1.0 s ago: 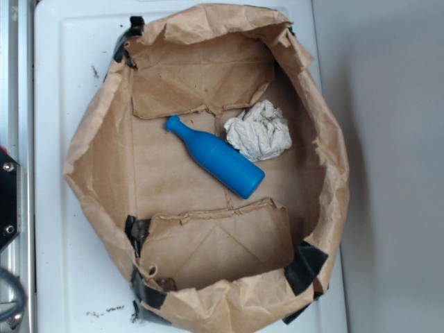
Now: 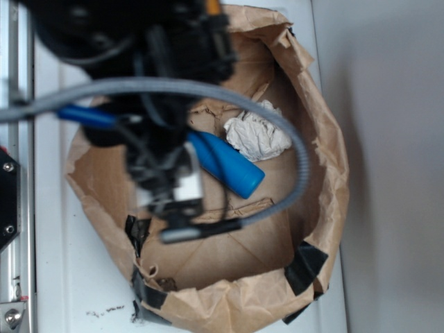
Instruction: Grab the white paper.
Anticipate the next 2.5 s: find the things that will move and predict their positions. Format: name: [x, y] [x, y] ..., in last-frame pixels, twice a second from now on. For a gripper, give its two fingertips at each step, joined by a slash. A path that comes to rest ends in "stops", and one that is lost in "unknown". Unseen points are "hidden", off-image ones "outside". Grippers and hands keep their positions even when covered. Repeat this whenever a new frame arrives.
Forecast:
crumpled white paper: [258, 132] [258, 132] [258, 132] [259, 133] [262, 140] [264, 144]
blue plastic bottle: [219, 159] [219, 159] [219, 159] [217, 160] [207, 169] [212, 163]
robot's right gripper: [164, 100]/[168, 196] [249, 95]/[255, 172] [257, 101]/[264, 170] [265, 126]/[271, 188] [281, 132]/[285, 183] [275, 143]/[277, 180]

